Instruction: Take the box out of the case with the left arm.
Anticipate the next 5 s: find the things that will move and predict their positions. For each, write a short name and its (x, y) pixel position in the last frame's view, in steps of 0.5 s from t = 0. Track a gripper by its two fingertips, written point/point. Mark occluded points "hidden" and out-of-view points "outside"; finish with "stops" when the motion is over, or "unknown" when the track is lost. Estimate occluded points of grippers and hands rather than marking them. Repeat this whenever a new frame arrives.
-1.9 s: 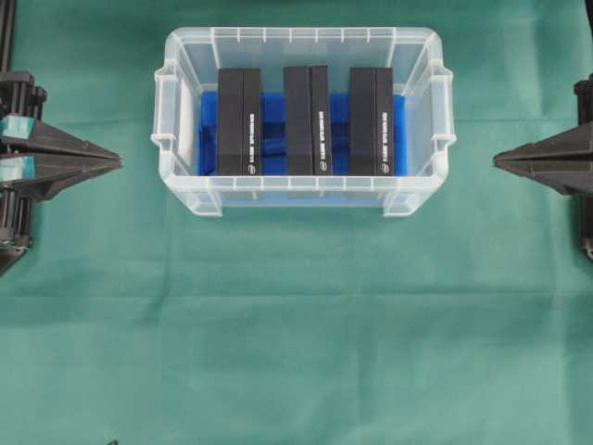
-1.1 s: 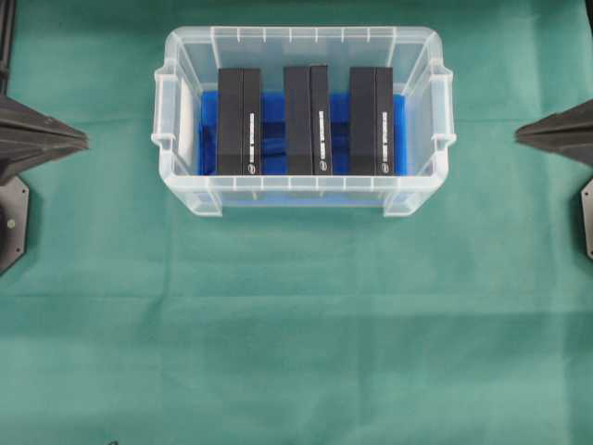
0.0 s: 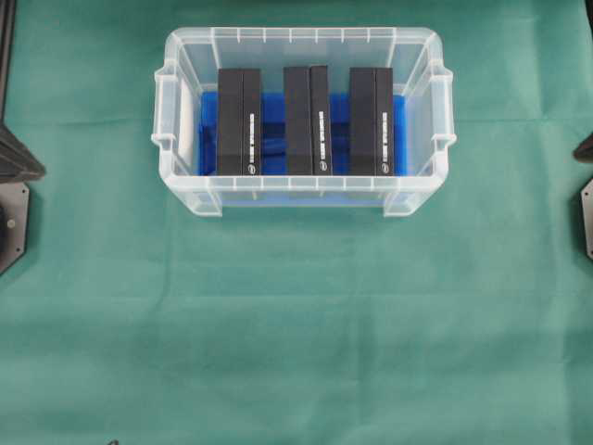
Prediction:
robot's left gripper: (36, 163)/(36, 164) (15, 168)/(15, 169) (11, 172)/(12, 172) (15, 143)/(16, 143) (7, 69)/(9, 69) (16, 64)/(17, 64) (7, 85)/(8, 85) outside/(28, 91) outside/(31, 95) (20, 98)/(91, 96) (120, 89)/(193, 89)

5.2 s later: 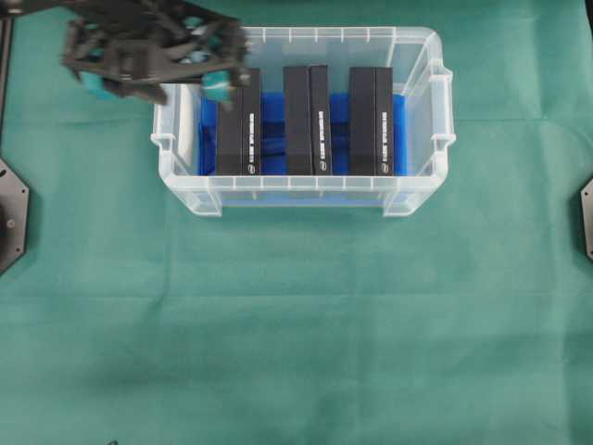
robot's left gripper: (159, 87)/(234, 89) (240, 95)/(314, 100) (276, 101)/(348, 106) (281, 103)/(353, 110) (281, 101)/(352, 107) (278, 96)/(349, 103) (284, 99)/(353, 104) (279, 102)/(346, 106) (275, 107)/(340, 110) (279, 112)/(342, 113) (275, 116)/(336, 117)

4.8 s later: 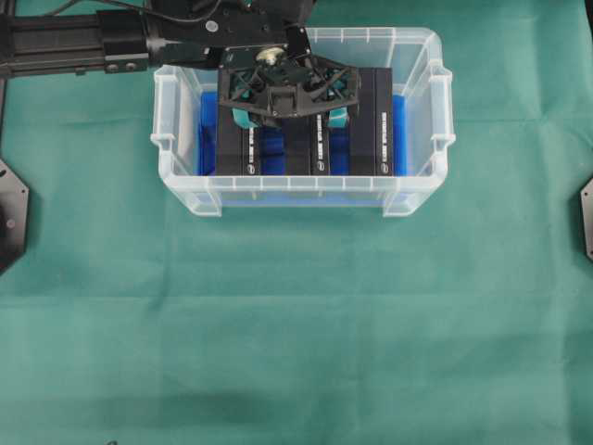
black camera box: (306, 125) (306, 126) (302, 126) (301, 121) (303, 108) (304, 97) (299, 92) (294, 86) stops
robot's left gripper: (275, 114)/(336, 115) (276, 117)/(335, 118) (287, 117)/(325, 118) (287, 117)/(325, 118) (280, 102)/(320, 103) (289, 62)/(336, 62) (280, 50)/(329, 50) (275, 53)/(324, 54) stops

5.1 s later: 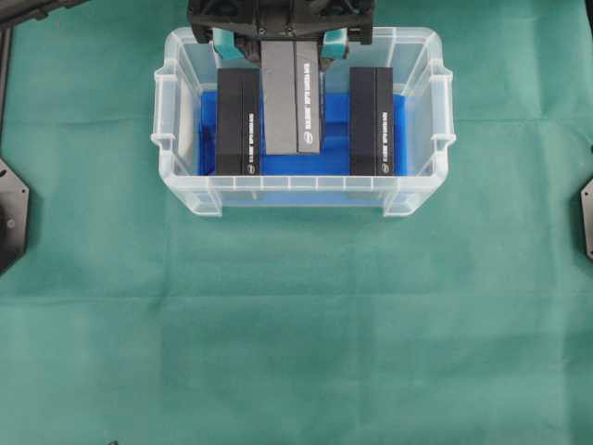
black camera box: (292, 84) (287, 130) (286, 252) (279, 330) (286, 323) (287, 324) (283, 318) (291, 315) (311, 283) stops
robot's left gripper: (274, 52)/(322, 52) (268, 101)/(320, 100) (263, 223)/(318, 222) (253, 308)/(309, 309) (264, 306)/(315, 306) (271, 311)/(314, 312) (268, 308)/(308, 307) (277, 303)/(318, 307) (267, 298)/(331, 303) (281, 289)/(348, 292) (278, 272)/(353, 275)

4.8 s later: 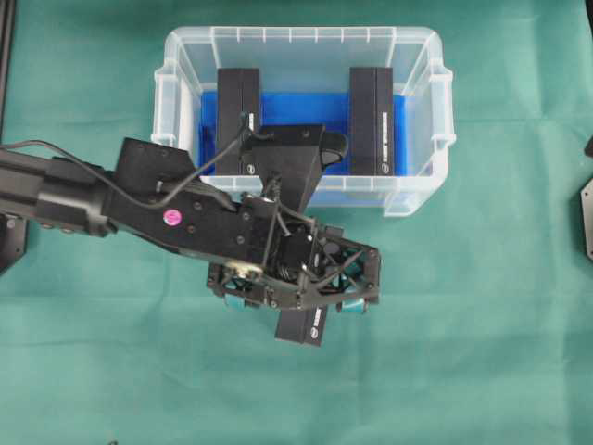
robot's left gripper: (281, 282)/(353, 286) (274, 270)/(349, 274) (178, 261)/(251, 269) (81, 247)/(152, 258) (62, 225)/(132, 232) (55, 145)/(124, 150) (46, 98)/(115, 100) (47, 98)/(116, 100) (103, 90)/(174, 93) (185, 91)/(256, 97) (193, 91)/(263, 98)

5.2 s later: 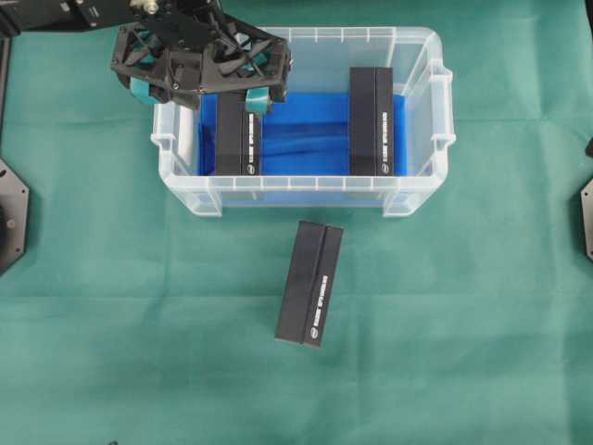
black camera box: (239, 125) (239, 125) (239, 125) (239, 125) (239, 125) (239, 125) (239, 125) (239, 125) (239, 125) (246, 125) (246, 112)
robot's left gripper: (194, 92)/(265, 99) (196, 90)/(267, 96) (197, 90)/(267, 96) (201, 92)/(270, 98) (212, 102)/(278, 109) (211, 118)/(273, 125) (216, 124)/(276, 128) (229, 125)/(268, 127) (232, 125)/(271, 127) (232, 123)/(271, 126) (228, 97)/(272, 99)

